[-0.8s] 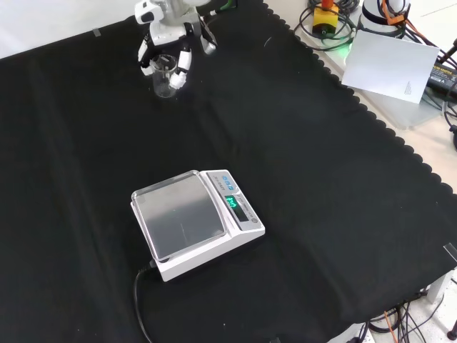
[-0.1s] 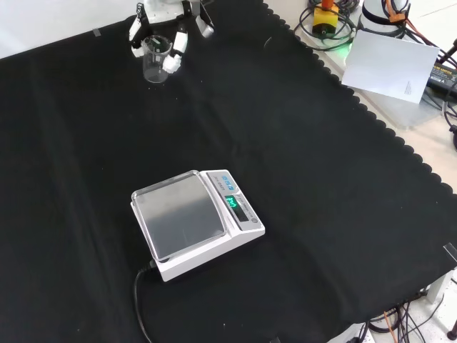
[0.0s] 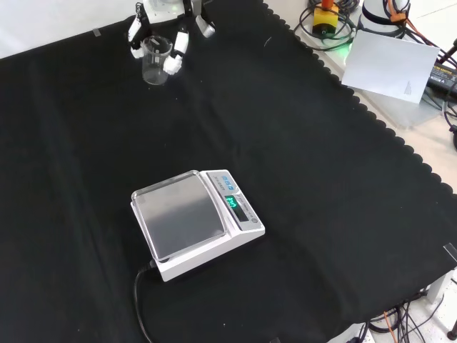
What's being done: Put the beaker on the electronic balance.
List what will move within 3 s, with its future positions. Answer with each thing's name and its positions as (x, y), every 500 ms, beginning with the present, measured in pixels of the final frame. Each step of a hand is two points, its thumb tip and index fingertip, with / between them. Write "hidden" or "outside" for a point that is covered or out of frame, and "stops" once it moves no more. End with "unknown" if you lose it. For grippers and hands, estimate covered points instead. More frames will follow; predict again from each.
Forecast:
clear glass beaker: (156, 61) (155, 81) (161, 127) (187, 191) (190, 202) (187, 204) (184, 207)
white robot hand: (170, 69)/(139, 54) (174, 87)/(138, 76) (184, 133)/(144, 126) (209, 195)/(169, 197) (211, 206)/(173, 208) (212, 206)/(154, 210) (212, 206)/(135, 213)

